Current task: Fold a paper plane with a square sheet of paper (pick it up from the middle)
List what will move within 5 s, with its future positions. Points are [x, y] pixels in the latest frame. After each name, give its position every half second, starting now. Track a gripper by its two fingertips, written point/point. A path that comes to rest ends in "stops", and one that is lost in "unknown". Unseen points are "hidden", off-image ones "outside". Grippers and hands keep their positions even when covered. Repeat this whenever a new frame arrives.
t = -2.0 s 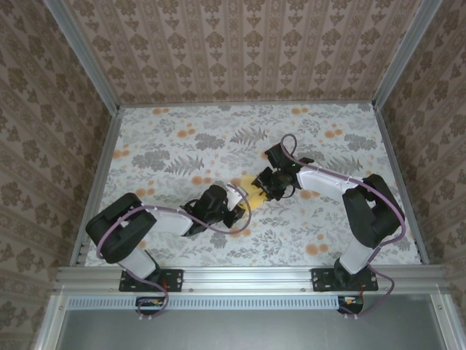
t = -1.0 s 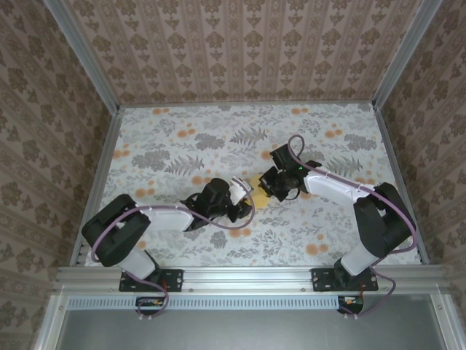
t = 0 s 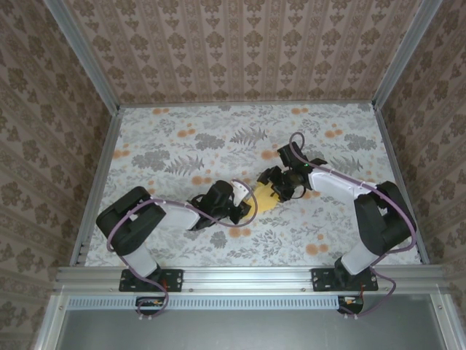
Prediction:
yellow paper sheet: [261, 197] [264, 189] [267, 194] [270, 200] [272, 203] [273, 202] [273, 200] [273, 199] [271, 198] [262, 192] [260, 194]
robot's left gripper: [248, 205]/[249, 206] [243, 195]/[245, 196] [250, 206]/[251, 207] [257, 204]/[258, 205] [259, 207]/[260, 208] [259, 207]/[261, 208] [259, 205]/[262, 208] [256, 199]/[260, 201] [262, 198]/[262, 198] [245, 187]/[246, 187] [249, 198]/[249, 199]
robot's right gripper: [260, 185]/[271, 196] [270, 177]/[284, 189] [275, 192]/[283, 198] [274, 194]/[283, 200] [269, 198]/[279, 204] [269, 192]/[279, 199] [269, 192]/[281, 201] [270, 192]/[282, 201] [275, 190]/[285, 197] [274, 185]/[285, 192] [274, 193]/[281, 197]

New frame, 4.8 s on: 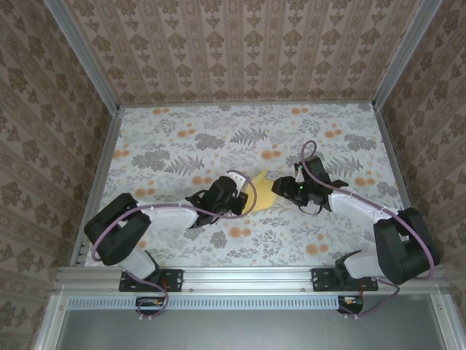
robot's left gripper: [244, 195]/[245, 195] [251, 199]/[252, 199] [254, 200]/[254, 200] [254, 198]/[254, 199] [254, 197]/[255, 197] [252, 199]/[256, 201] [257, 202]/[258, 202] [257, 204]/[259, 205] [255, 204]/[258, 205] [252, 200]/[258, 202] [256, 200]/[260, 201]
robot's right gripper: [273, 190]/[284, 196] [271, 197]/[275, 200] [269, 197]/[273, 200] [266, 194]/[272, 197] [258, 192]/[266, 195] [258, 191]/[266, 194] [257, 189]/[266, 193] [261, 189]/[271, 194] [264, 191]/[274, 196] stops

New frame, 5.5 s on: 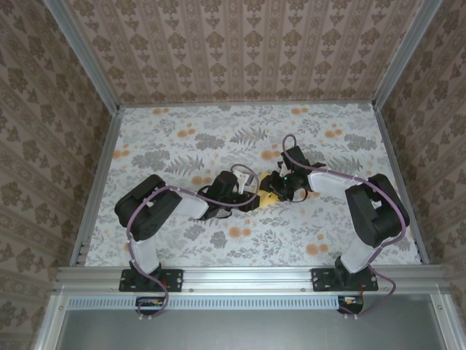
robot's right gripper: [261, 191]/[268, 196] [264, 196]/[265, 196] [265, 195]/[265, 195] [265, 193]/[265, 193] [264, 193]/[264, 193] [262, 188]/[269, 196] [267, 189]/[278, 197] stops

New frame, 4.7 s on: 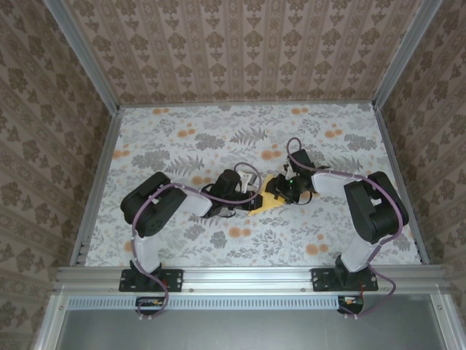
robot's left gripper: [260, 202]/[263, 202] [252, 194]/[256, 195] [260, 199]/[262, 199] [259, 201]/[260, 202] [258, 201]/[259, 202] [257, 201]/[258, 201] [259, 197]/[260, 198] [263, 197]/[264, 197] [260, 199]/[261, 199] stops

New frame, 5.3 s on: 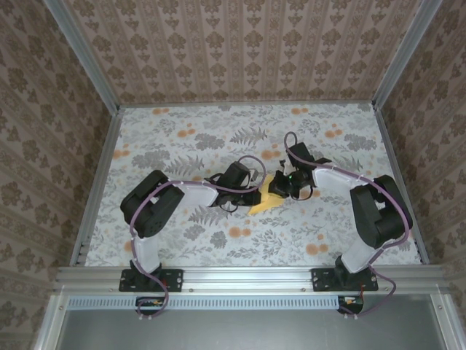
robot's right gripper: [269, 193]/[269, 194] [264, 197]/[264, 197] [269, 190]/[269, 190] [266, 192]/[266, 192] [275, 186]/[275, 186] [289, 171]/[289, 171] [275, 180]/[275, 180] [279, 184]/[279, 184] [288, 175]/[288, 175] [272, 185]/[272, 185] [266, 194]/[266, 194]

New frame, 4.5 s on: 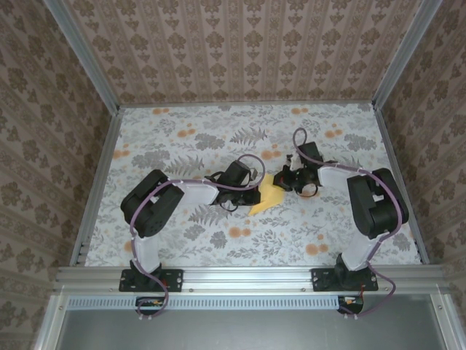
robot's left gripper: [258, 201]/[258, 201] [253, 199]/[254, 199] [257, 198]/[261, 198] [258, 206]/[261, 206] [256, 207]/[258, 207] [255, 207]/[257, 207] [255, 210]/[258, 210] [252, 210]/[255, 210] [250, 211]/[253, 211] stops
robot's right gripper: [272, 185]/[272, 185] [266, 194]/[266, 194] stops

